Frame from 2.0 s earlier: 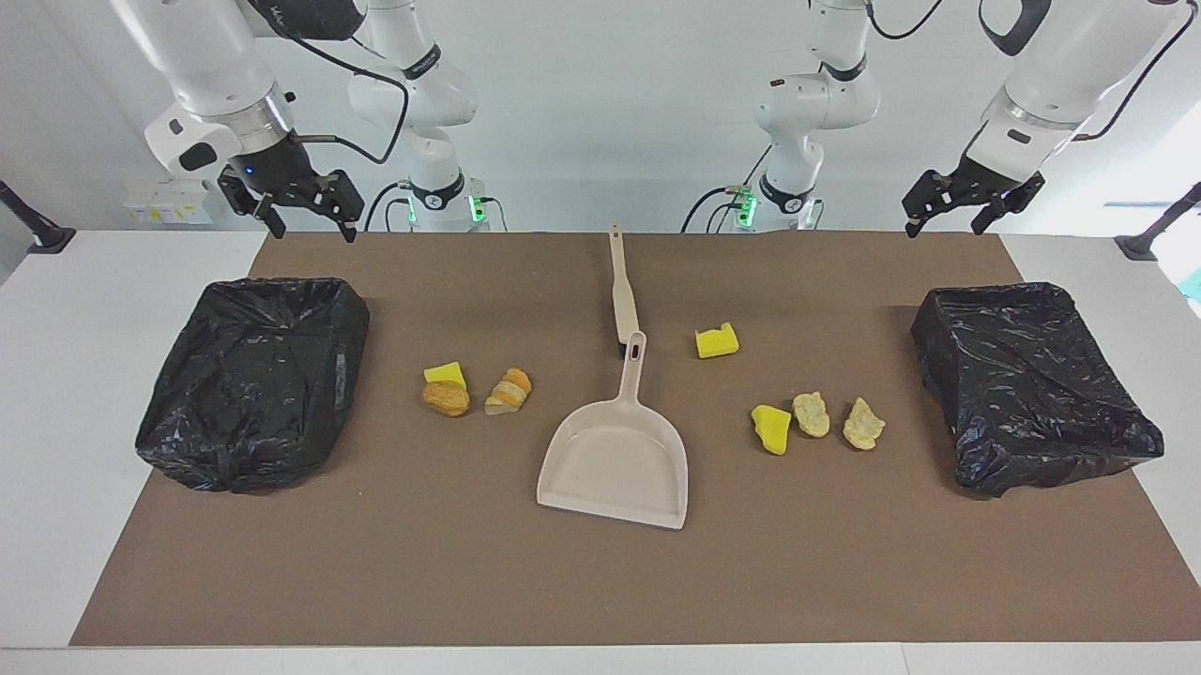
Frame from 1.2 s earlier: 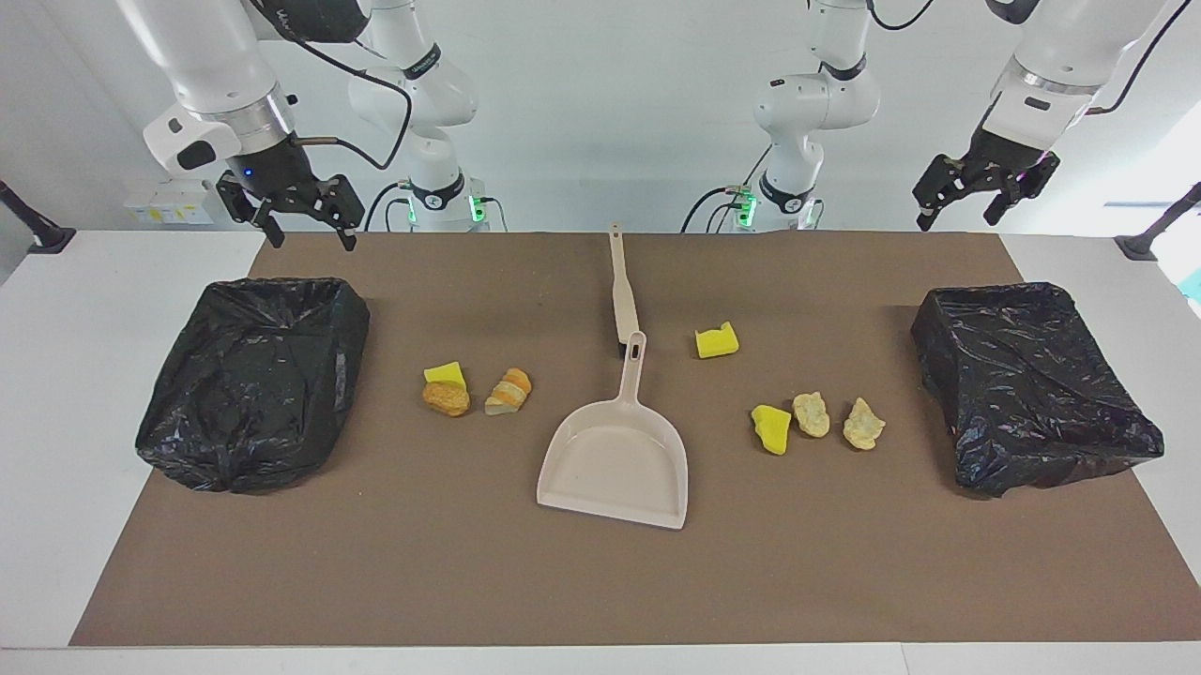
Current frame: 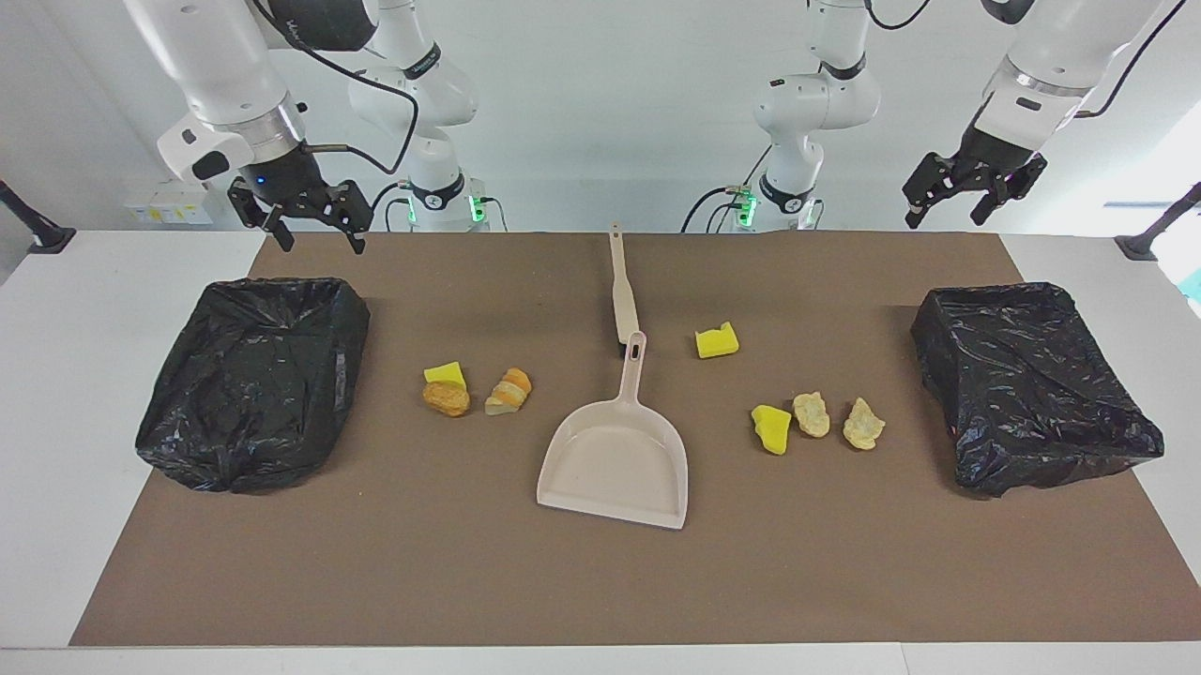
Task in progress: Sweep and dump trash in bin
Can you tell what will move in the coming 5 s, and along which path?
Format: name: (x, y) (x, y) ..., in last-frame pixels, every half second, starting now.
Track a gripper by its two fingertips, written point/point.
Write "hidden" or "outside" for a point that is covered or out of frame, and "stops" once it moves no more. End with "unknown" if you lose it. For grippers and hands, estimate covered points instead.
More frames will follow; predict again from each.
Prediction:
robot's right gripper: (291, 247)/(357, 249) (294, 248)/(359, 251) (296, 250)/(362, 253) (299, 250)/(365, 252) (302, 252)/(368, 254) (313, 255)/(378, 256) (314, 259)/(380, 260) (343, 268)/(409, 266) (407, 305)/(471, 304) (528, 351)/(585, 351) (597, 365)/(650, 369)

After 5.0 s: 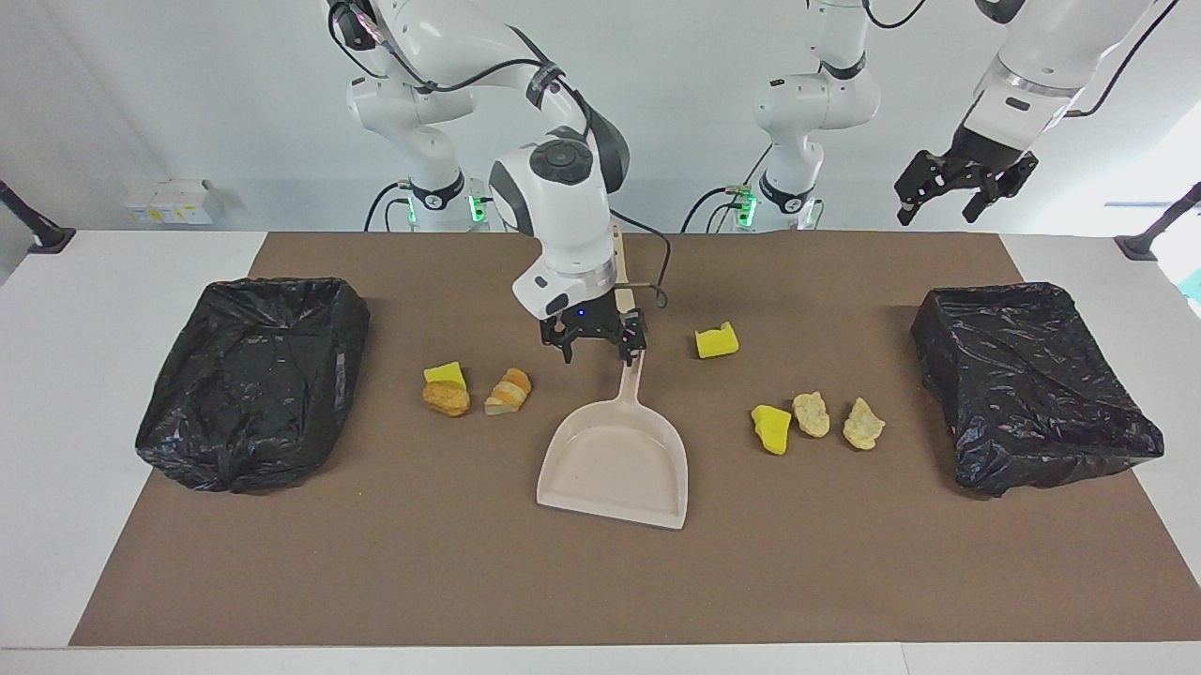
beige dustpan: (616, 452) (616, 452) (617, 452) (621, 451) (599, 443) (580, 437) (558, 442) stops
robot's left gripper: (908, 221)/(968, 217) (907, 221)/(968, 217) (907, 221)/(968, 217) (907, 221)/(968, 217) (907, 220)/(968, 217) (835, 230)/(893, 227) (723, 239)/(777, 236) (649, 240)/(698, 237) (626, 244)/(672, 242) (600, 245)/(644, 246) (596, 255)/(640, 256)
robot's right gripper: (592, 364)/(646, 368) (602, 373)/(645, 377) (606, 378)/(633, 380) (612, 379)/(629, 379) (592, 359)/(610, 358) (505, 374)/(524, 368) (491, 380)/(506, 369) (494, 394)/(507, 382) stops

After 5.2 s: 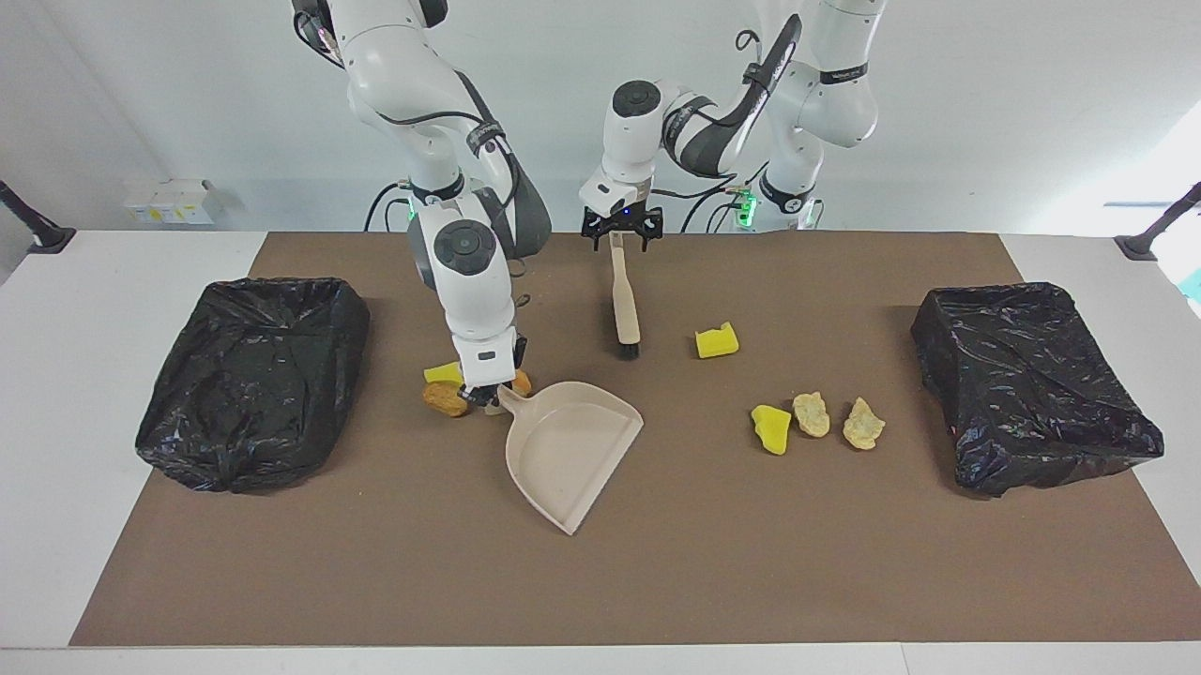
beige dustpan: (565, 448) (565, 448) (565, 448) (583, 402) (582, 393) (584, 392) (584, 392) (587, 392) (594, 393) stops
beige hand brush: (623, 296) (625, 300) (638, 300) (797, 330) (866, 362) (913, 408) (886, 416) (814, 407) (752, 389) (718, 373) (688, 354)
yellow sponge wedge: (771, 427) (771, 427) (771, 427) (771, 427) (771, 427) (771, 427) (769, 428) (735, 430) (692, 433) (680, 432) (674, 426)
croissant piece: (811, 414) (811, 414) (811, 414) (811, 414) (811, 414) (811, 414) (806, 413) (754, 401) (696, 386) (665, 376) (637, 378)
pale bread piece: (863, 426) (863, 426) (863, 426) (863, 426) (863, 426) (863, 426) (850, 424) (781, 416) (720, 399) (689, 384) (667, 375)
robot's left gripper: (599, 259)/(637, 261) (614, 264)/(626, 264) (648, 259)/(660, 258) (773, 280)/(786, 279) (873, 326)/(887, 324) (880, 372)/(893, 370) (859, 371)/(873, 369) (785, 365)/(798, 363) (720, 342)/(734, 341) (699, 324)/(712, 324) (659, 302)/(673, 303)
robot's right gripper: (493, 403)/(504, 390) (493, 403)/(504, 391) (494, 403)/(505, 390) (511, 387)/(516, 372) (515, 383)/(518, 368) (514, 385)/(516, 370) (515, 384)/(517, 370) (517, 386)/(519, 372) (525, 386)/(528, 372) stops

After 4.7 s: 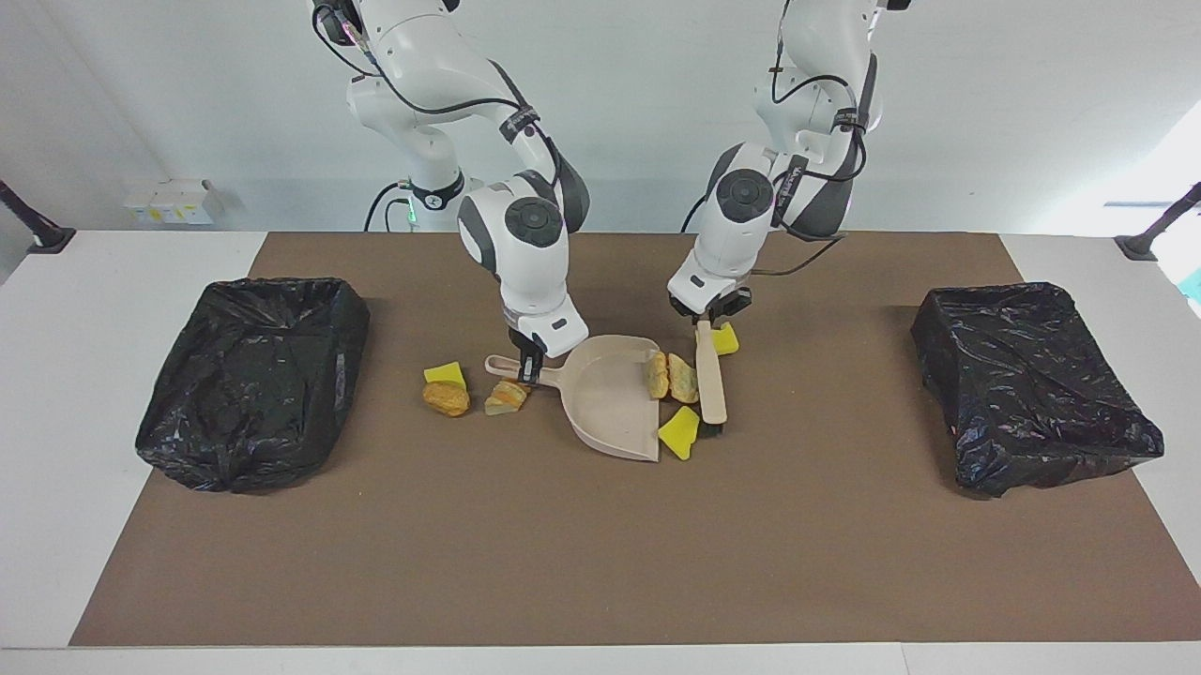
beige hand brush: (709, 367) (678, 347) (718, 329) (742, 307) (744, 303) (700, 315) (666, 334) (659, 334) (749, 355) (760, 360) (706, 352)
yellow sponge block: (717, 341) (717, 341) (717, 341) (717, 341) (717, 341) (686, 355) (658, 375) (650, 374) (663, 365) stops
yellow sponge wedge: (679, 431) (672, 424) (721, 403) (749, 383) (756, 377) (729, 385) (708, 396) (706, 398) (706, 398) (702, 397) (682, 396)
croissant piece: (657, 373) (627, 381) (622, 381) (621, 378) (621, 374) (616, 372) (605, 368) (599, 366) stops
pale bread piece: (681, 379) (661, 373) (659, 368) (657, 362) (655, 357) (643, 352) (629, 349) stops
robot's left gripper: (688, 319)/(701, 319) (656, 300)/(669, 300) (697, 280)/(710, 276) (721, 257)/(732, 253) (690, 271)/(701, 267) (653, 283)/(665, 281) (630, 301)/(641, 299) (676, 287)/(689, 287) (755, 313)/(769, 313) (716, 320)/(729, 320) (649, 292)/(661, 292)

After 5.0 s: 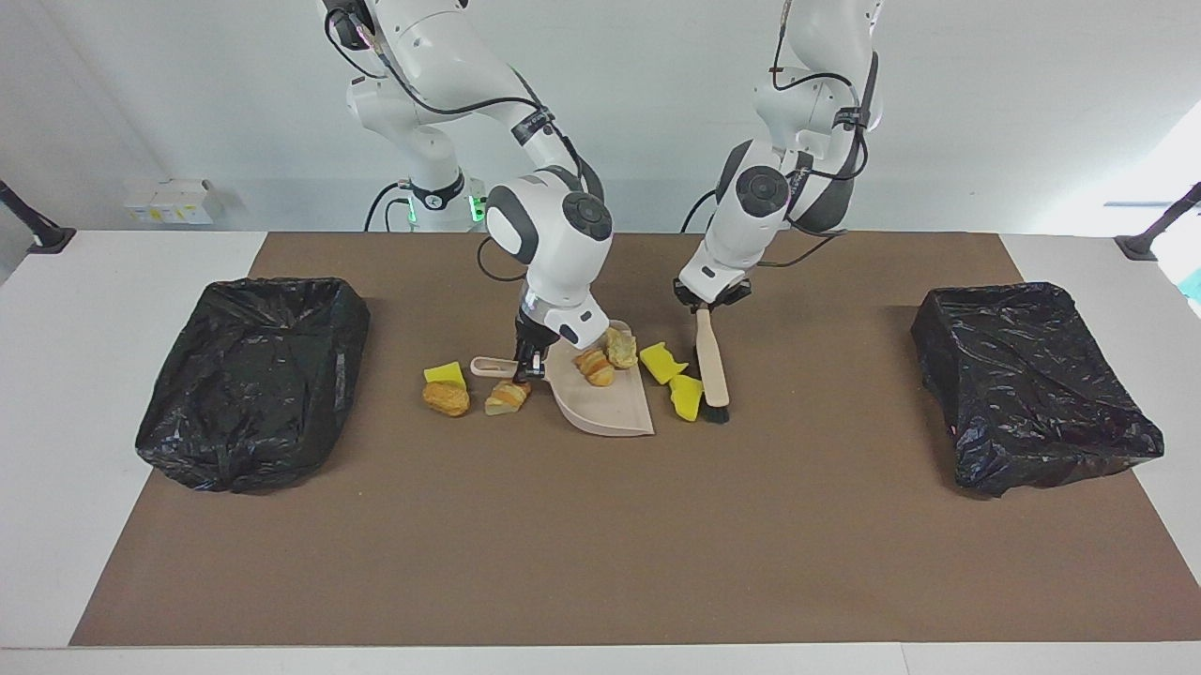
beige dustpan: (589, 377) (589, 379) (587, 381) (589, 387) (589, 394) (578, 396) (527, 389) (460, 386) (335, 377) (244, 361) (212, 351)
beige hand brush: (711, 354) (651, 334) (654, 334) (642, 327) (645, 312) (672, 288) (661, 277) (644, 278) (636, 288) (632, 296) (628, 296)
yellow sponge block: (661, 362) (625, 366) (626, 368) (619, 371) (623, 367) (621, 364) (571, 353) (505, 349) (383, 337) (296, 319) (273, 314)
yellow sponge wedge: (687, 396) (634, 398) (639, 400) (633, 410) (624, 420) (614, 422) (562, 417) (493, 416) (358, 406) (264, 389) (230, 380)
croissant piece: (595, 367) (578, 371) (578, 374) (580, 380) (581, 387) (572, 389) (522, 386) (456, 386) (333, 375) (243, 356) (213, 343)
pale bread piece: (621, 347) (606, 351) (606, 353) (605, 357) (604, 365) (597, 366) (545, 359) (479, 356) (356, 346) (269, 329) (245, 320)
robot's left gripper: (653, 292)/(665, 292) (630, 297)/(641, 297) (627, 292)/(638, 292) (623, 287)/(636, 289) (641, 259)/(654, 261) (665, 237)/(679, 238) (644, 230)/(656, 229) (623, 243)/(635, 243) (619, 253)/(631, 253) (617, 261)/(632, 261) (617, 275)/(661, 271)
robot's right gripper: (518, 382)/(517, 368) (518, 383)/(517, 369) (513, 388)/(514, 374) (518, 390)/(520, 376) (516, 394)/(518, 379) (503, 398)/(506, 384) (450, 396)/(453, 380) (328, 400)/(332, 382) (202, 386)/(208, 368) (123, 357)/(129, 339) (106, 331)/(114, 314)

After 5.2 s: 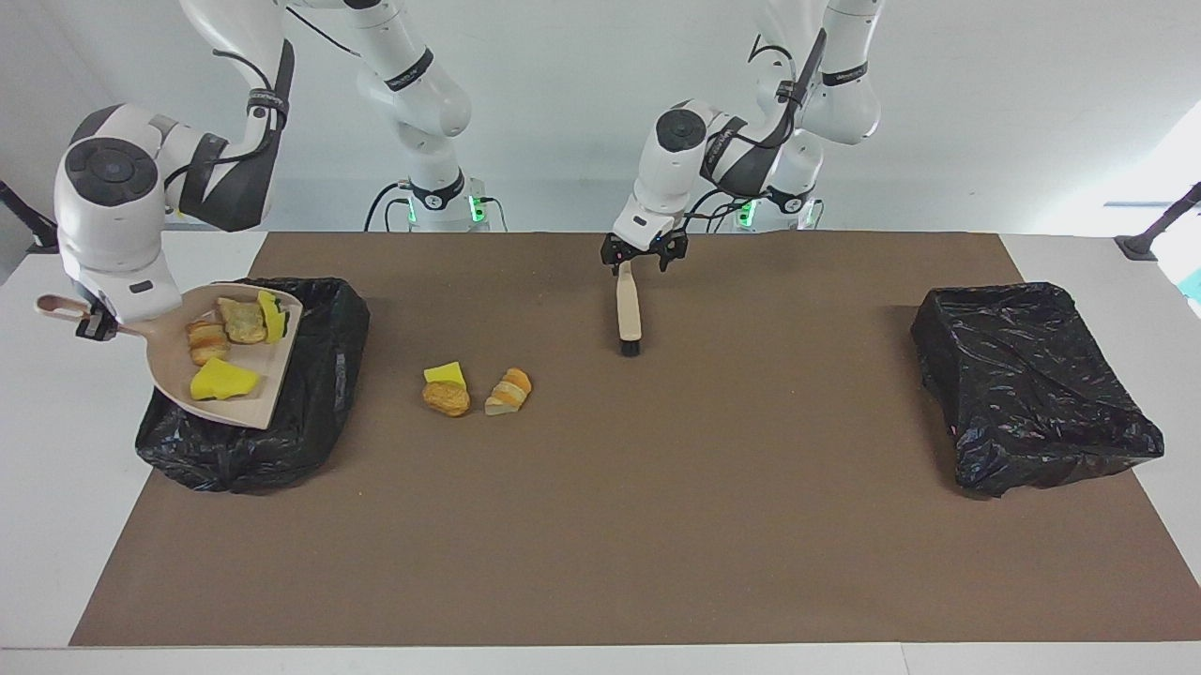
beige dustpan: (206, 349) (206, 339) (166, 319) (157, 313) (182, 315) (277, 331) (354, 348) (429, 383) (498, 411) (596, 414) (619, 427)
yellow sponge block: (270, 315) (315, 335) (308, 330) (310, 326) (310, 326) hidden hidden (317, 324) stops
yellow sponge wedge: (223, 379) (249, 383) (220, 371) (230, 372) (227, 393) stops
croissant piece: (208, 339) (259, 345) (274, 358) (295, 364) (295, 364) hidden (295, 364) stops
pale bread piece: (242, 319) (294, 326) (287, 332) (289, 332) (289, 332) hidden (289, 332) stops
robot's left gripper: (638, 290)/(682, 284) (721, 305)/(767, 297) (803, 306)/(850, 302) (855, 290)/(908, 288) (884, 254)/(940, 251) (900, 226)/(958, 223) (903, 201)/(963, 198) (912, 201)/(972, 197) stops
robot's right gripper: (108, 323)/(118, 306) (109, 298)/(119, 282) (71, 274)/(81, 257) (66, 259)/(72, 241) (92, 265)/(100, 248) (180, 295)/(189, 280) (258, 316)/(270, 303) (352, 332)/(368, 321) (453, 343)/(471, 336) (567, 343)/(585, 340) (616, 357)/(633, 356)

